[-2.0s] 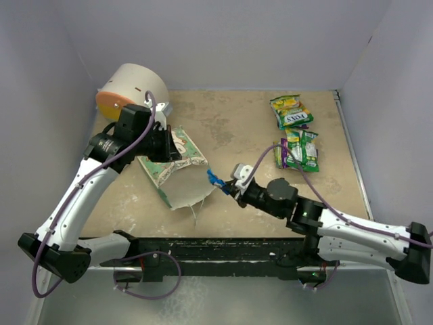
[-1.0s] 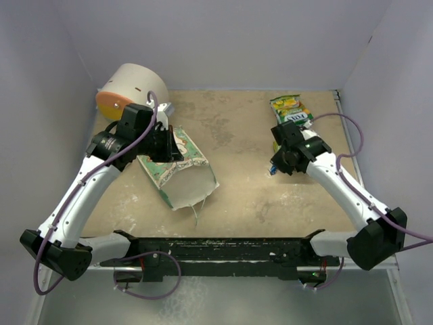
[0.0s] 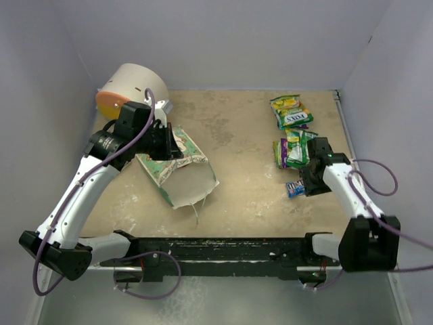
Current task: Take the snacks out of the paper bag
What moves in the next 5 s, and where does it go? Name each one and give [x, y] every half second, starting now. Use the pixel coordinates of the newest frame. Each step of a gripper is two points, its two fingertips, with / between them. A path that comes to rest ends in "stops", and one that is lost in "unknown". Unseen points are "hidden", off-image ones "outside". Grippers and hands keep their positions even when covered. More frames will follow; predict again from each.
green printed paper bag: [177, 170] [177, 170] [177, 170] [175, 169] [172, 169] [168, 170] [162, 174] [153, 178] [143, 183] [144, 181] [149, 181]
left gripper: [183, 157]/[183, 154] [184, 158]/[184, 156] [184, 160]/[184, 157] [185, 161]/[185, 159] [186, 162]/[186, 160] [187, 163]/[187, 160] [188, 162]/[188, 160] [190, 163]/[190, 161] [193, 165]/[193, 163] [183, 170]/[183, 167] [179, 173]/[179, 170]
right gripper: [304, 190]/[302, 179] [269, 170]/[261, 157] [201, 199]/[200, 182] [184, 193]/[184, 178] [172, 187]/[173, 174] [166, 185]/[167, 172] [160, 185]/[162, 173] [155, 183]/[156, 171] [149, 177]/[152, 167] [153, 172]/[157, 162] [166, 177]/[168, 168]

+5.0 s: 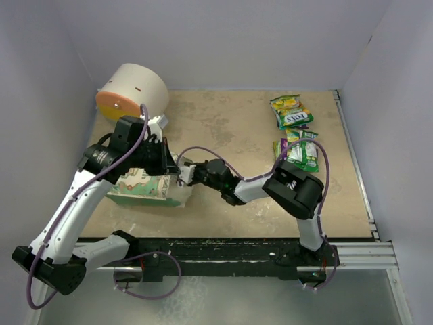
green printed paper bag: [150, 181] [152, 184] [153, 183] [152, 180] [144, 164] [137, 161] [136, 161] [153, 179] [157, 182] stops
left gripper: [179, 173]/[179, 170] [176, 170]/[176, 167] [175, 166]/[175, 163] [180, 162]/[180, 159] [189, 145]/[189, 142] [191, 156]/[191, 153] [190, 159]/[190, 156] [186, 169]/[186, 167] [187, 169]/[187, 167] [190, 170]/[190, 167] [191, 169]/[191, 166]
right gripper: [166, 177]/[168, 168] [185, 184]/[187, 177] [196, 185]/[198, 181] [187, 185]/[190, 180] [172, 180]/[175, 176] [166, 173]/[169, 168] [168, 171]/[171, 167] [183, 178]/[187, 173] [192, 183]/[198, 176] [177, 190]/[183, 180] [175, 192]/[180, 182]

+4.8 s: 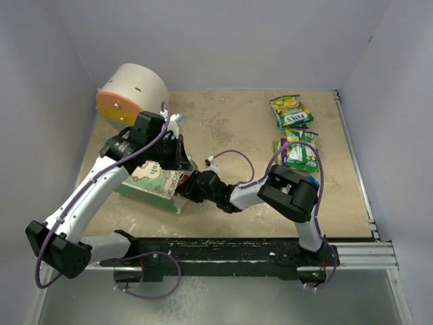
green printed paper bag: [156, 181] [156, 181] [156, 182] [156, 182] [159, 180] [164, 175] [170, 175] [174, 174] [175, 172] stops
red snack packet: [178, 181] [178, 181] hidden hidden hidden hidden [191, 182] [209, 195] [257, 181] [285, 175] [303, 177]
left gripper: [191, 169]/[191, 166] [191, 169]/[191, 167] [191, 170]/[191, 167] [190, 171]/[190, 168] [189, 174]/[189, 172] [187, 179]/[187, 177] [187, 180]/[187, 178] [192, 171]/[192, 168] [192, 164]/[192, 162] [191, 162]/[191, 160] [190, 161]/[190, 159]
right gripper: [175, 192]/[181, 182] [174, 192]/[178, 183] [170, 192]/[174, 183] [170, 193]/[174, 185] [175, 191]/[177, 185] [182, 186]/[184, 182] [194, 186]/[195, 182] [215, 199]/[216, 194] [260, 186]/[261, 181] [285, 181]/[287, 177] [301, 184]/[302, 179]

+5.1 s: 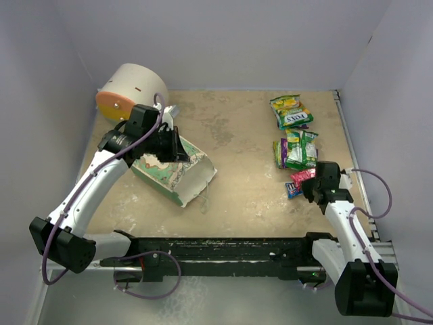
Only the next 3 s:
green printed paper bag: [174, 170] [174, 169] [179, 169] [194, 171] [206, 173] [204, 174] [202, 175]
left gripper: [189, 161]/[189, 158] [192, 160]/[192, 158] [191, 159]/[191, 156] [187, 155]/[187, 153] [183, 153]/[183, 150] [183, 155]/[181, 150] [166, 157]/[167, 149]
right gripper: [302, 185]/[304, 180] [306, 187]/[302, 177] [308, 181]/[298, 169] [308, 163]/[293, 153] [307, 148]/[288, 139] [298, 147]/[276, 138] [301, 148]/[278, 136]

